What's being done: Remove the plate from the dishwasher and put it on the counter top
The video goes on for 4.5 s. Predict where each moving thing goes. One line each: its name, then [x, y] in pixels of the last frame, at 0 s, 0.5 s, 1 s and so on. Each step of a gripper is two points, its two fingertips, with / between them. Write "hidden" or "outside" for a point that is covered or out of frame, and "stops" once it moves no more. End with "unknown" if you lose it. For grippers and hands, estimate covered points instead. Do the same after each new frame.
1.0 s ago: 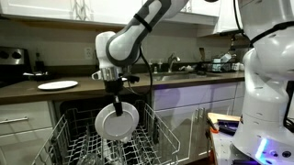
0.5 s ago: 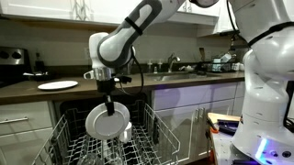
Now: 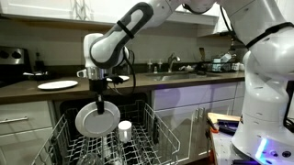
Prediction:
white plate: [97, 119] [92, 120] [90, 125] [90, 129] [90, 132] [91, 135] [87, 138] stops
gripper: [101, 115]/[101, 116] [95, 117]/[95, 118] [93, 122]/[93, 123] [93, 125]/[93, 126] [92, 128]/[92, 130] [93, 132]/[93, 133] [94, 133]/[93, 135] [95, 130]/[93, 136] [93, 124]/[91, 132] [92, 116]/[90, 124]

